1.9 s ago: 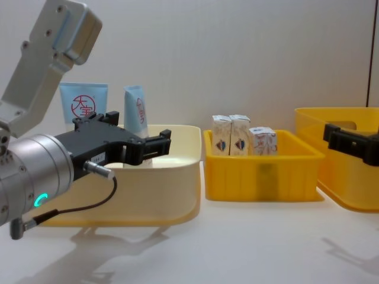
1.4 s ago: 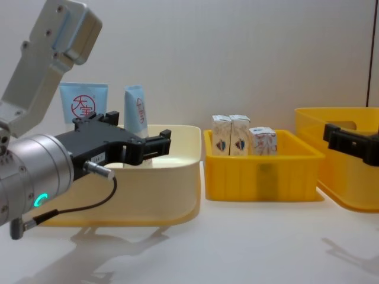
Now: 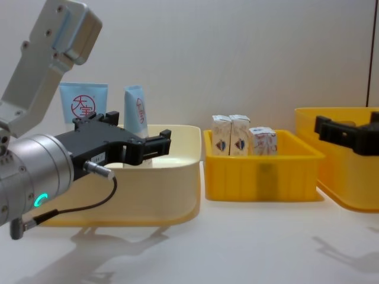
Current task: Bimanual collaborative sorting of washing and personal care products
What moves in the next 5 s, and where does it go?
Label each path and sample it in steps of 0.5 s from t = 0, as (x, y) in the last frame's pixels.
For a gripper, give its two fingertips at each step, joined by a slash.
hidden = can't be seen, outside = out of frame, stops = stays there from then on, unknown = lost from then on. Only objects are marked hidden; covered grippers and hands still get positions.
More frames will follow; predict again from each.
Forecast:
pink and white soap box: (264, 160) (264, 160) (264, 160) (264, 160) (264, 160) (264, 160) (263, 160) (262, 160) (261, 160) (259, 137) (270, 81)
right gripper: (319, 124)/(375, 118) (282, 118)/(336, 115) (258, 118)/(309, 116) (247, 121)/(295, 119) (237, 127)/(285, 125) (232, 135)/(280, 133) (235, 139)/(276, 138) (244, 141)/(268, 139) (243, 141)/(267, 139) (242, 117)/(265, 114) (253, 63)/(277, 60)

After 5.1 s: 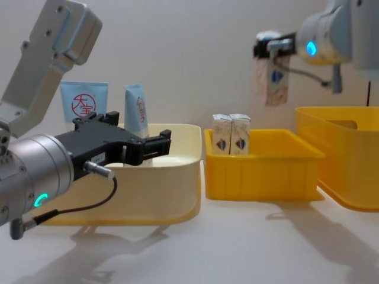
pink and white soap box: (272, 69) (331, 24) (372, 31) (378, 88) (377, 143) (368, 153) (363, 157) stops
left gripper: (114, 116)/(166, 135) (114, 116)/(166, 135) (114, 116)/(166, 135) (114, 116)/(166, 135) (114, 114)/(166, 133) (113, 104)/(166, 123) (115, 98)/(166, 115) (114, 101)/(164, 114) (112, 110)/(161, 117) (118, 114)/(166, 118) (125, 113)/(173, 116)
right gripper: (256, 51)/(281, 48) (315, 8)/(340, 8) (359, 11)/(374, 9) (367, 42)/(378, 40) (365, 72)/(378, 70) (361, 78)/(378, 76) (359, 81)/(378, 79) stops

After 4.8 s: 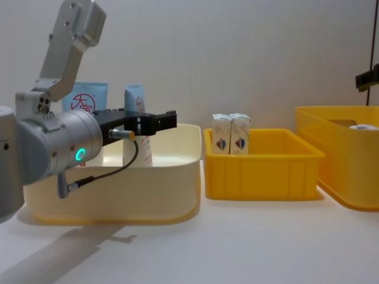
blue and white facial cleanser tube: (137, 144) (139, 143) (143, 142) (147, 141) (150, 141) (150, 141) (151, 109) (158, 64) (164, 38) (167, 30) (169, 23)
left gripper: (124, 113)/(172, 117) (127, 112)/(175, 115) (134, 112)/(169, 115) (140, 113)/(164, 115) (146, 113)/(159, 115) (146, 113)/(159, 115) (144, 80)/(159, 83) (150, 31)/(165, 33) (155, 4)/(170, 5) (158, 0)/(172, 0) (159, 0)/(174, 0)
right gripper: (359, 82)/(378, 80) (359, 82)/(378, 80) (359, 82)/(378, 80) (359, 82)/(378, 80) (359, 82)/(378, 80) (359, 82)/(378, 80) (359, 82)/(378, 80) (354, 81)/(378, 78) (335, 72)/(374, 65) (305, 59)/(349, 47) (278, 54)/(319, 32)

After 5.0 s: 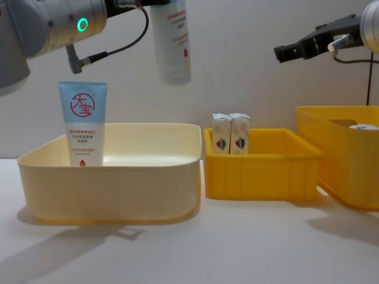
blue and white facial cleanser tube: (169, 23) (174, 14) (178, 9) (177, 11) (175, 15) (174, 18) (176, 19) (181, 17) (184, 16) (186, 14) (185, 12)
left gripper: (159, 0)/(174, 0) (164, 0)/(178, 0) (167, 0)/(181, 0) (166, 0)/(181, 0) (164, 0)/(178, 0) (163, 0)/(177, 0) (165, 0)/(179, 0) (169, 0)/(184, 0) stops
right gripper: (278, 54)/(319, 32) (250, 61)/(285, 33) (222, 64)/(250, 34) (195, 54)/(221, 26) (186, 50)/(211, 23) (186, 53)/(212, 28) (185, 56)/(211, 31) (180, 57)/(206, 35) (174, 58)/(200, 37) (172, 58)/(195, 39) (172, 57)/(192, 41)

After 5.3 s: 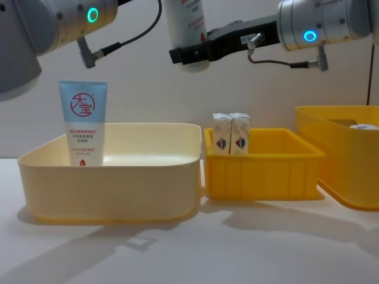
blue and white facial cleanser tube: (185, 11) (185, 11) (185, 11) (185, 11) (210, 10) (251, 7) (293, 9) (332, 17) (349, 23) hidden hidden
left gripper: (172, 0)/(186, 0) (168, 0)/(189, 0) (165, 0)/(192, 0) (156, 0)/(200, 0) (153, 0)/(203, 0) stops
right gripper: (174, 56)/(188, 44) (174, 55)/(188, 44) (175, 55)/(188, 44) (175, 55)/(188, 44) (199, 54)/(213, 44) (240, 52)/(255, 42) (284, 53)/(301, 44) (327, 61)/(346, 52) (355, 68)/(371, 58) (375, 69)/(378, 57) outside

